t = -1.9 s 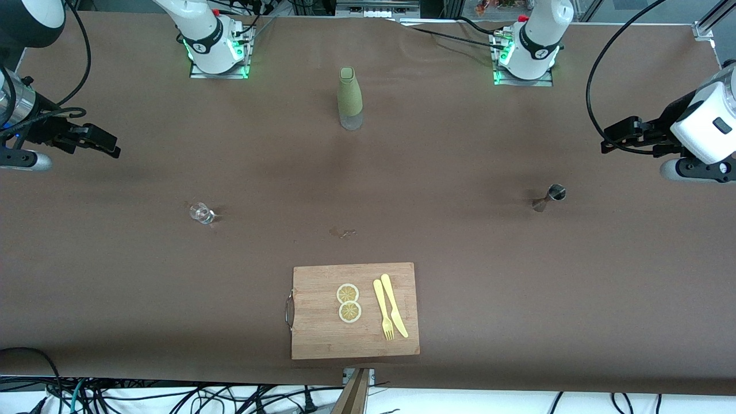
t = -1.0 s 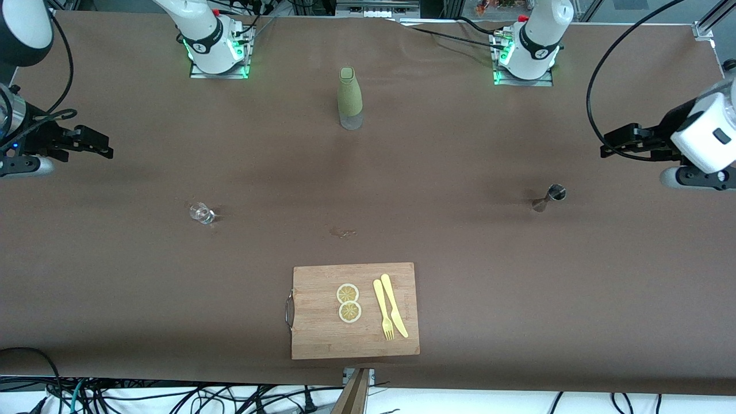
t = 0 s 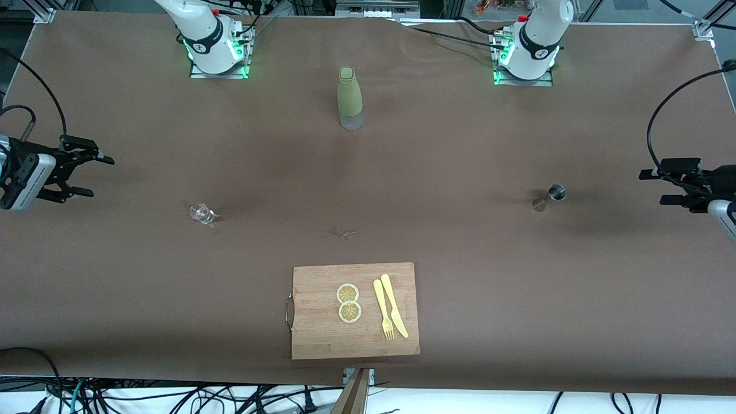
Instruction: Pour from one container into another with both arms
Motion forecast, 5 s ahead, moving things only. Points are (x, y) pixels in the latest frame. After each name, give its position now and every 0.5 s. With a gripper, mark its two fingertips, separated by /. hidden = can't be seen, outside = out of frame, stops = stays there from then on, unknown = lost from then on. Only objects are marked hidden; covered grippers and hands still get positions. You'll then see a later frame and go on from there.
small clear glass: (204, 213) (204, 213) (204, 213) (204, 213) (204, 213) (203, 212) (207, 211) (224, 209) (255, 210) (266, 217) (277, 217)
robot's left gripper: (640, 176)/(659, 199) (623, 184)/(622, 214) (597, 189)/(593, 220) (572, 185)/(572, 215) (554, 185)/(555, 213) (542, 189)/(542, 217) (542, 185)/(541, 213) (545, 187)/(545, 212) (544, 189)/(544, 208) (542, 196)/(542, 203) (538, 199)/(538, 206)
robot's right gripper: (93, 193)/(112, 163) (124, 213)/(133, 180) (170, 225)/(175, 195) (192, 226)/(197, 198) (208, 227)/(212, 198) (219, 222)/(222, 205) (223, 211)/(223, 207) (247, 210)/(246, 205) (273, 206)/(272, 202) (290, 216)/(289, 212) (302, 219)/(301, 214)

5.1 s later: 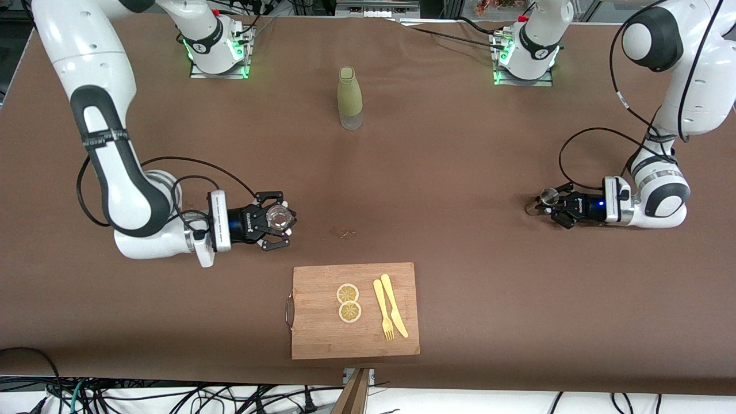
small clear glass: (278, 217) (305, 213) (320, 210) (334, 207) (347, 205) (352, 206) (351, 208) (350, 208) (349, 208) (346, 208) (335, 207)
metal jigger: (543, 202) (481, 221) (440, 220) (401, 217) (367, 215) (361, 216) stops
robot's left gripper: (535, 200)/(535, 207) (477, 219)/(477, 227) (412, 217)/(412, 225) (379, 213)/(378, 220) (364, 212)/(364, 219) (358, 213)/(358, 221) stops
robot's right gripper: (304, 219)/(304, 214) (329, 216)/(328, 210) (351, 211)/(351, 206) (361, 209)/(360, 204) (357, 209)/(357, 205) (359, 208)/(358, 204) (352, 212)/(352, 207) stops

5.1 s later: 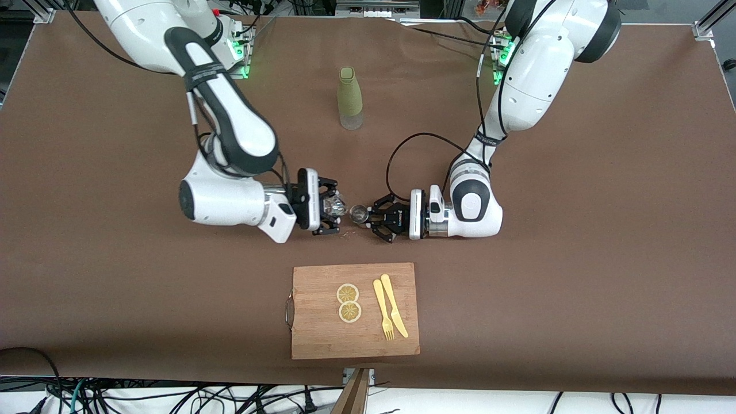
small clear glass: (333, 207) (267, 207) (215, 207) (207, 204) stops
metal jigger: (359, 216) (388, 232) (453, 227) (526, 215) (561, 201) stops
robot's left gripper: (357, 214)/(357, 222) (384, 233)/(384, 240) (445, 226)/(445, 234) (526, 214)/(526, 221) (555, 199)/(555, 206) (553, 195)/(553, 202) (552, 193)/(552, 205) (577, 195)/(574, 225) (613, 193)/(613, 220) (598, 184)/(614, 202) (615, 186)/(654, 208)
robot's right gripper: (347, 211)/(347, 206) (287, 209)/(286, 205) (232, 207)/(231, 203) (226, 205)/(225, 201) (230, 205)/(229, 200) (211, 214)/(208, 190) (165, 210)/(162, 180) (129, 195)/(127, 163) (101, 181)/(113, 155) (71, 150)/(108, 138) (38, 133)/(84, 134)

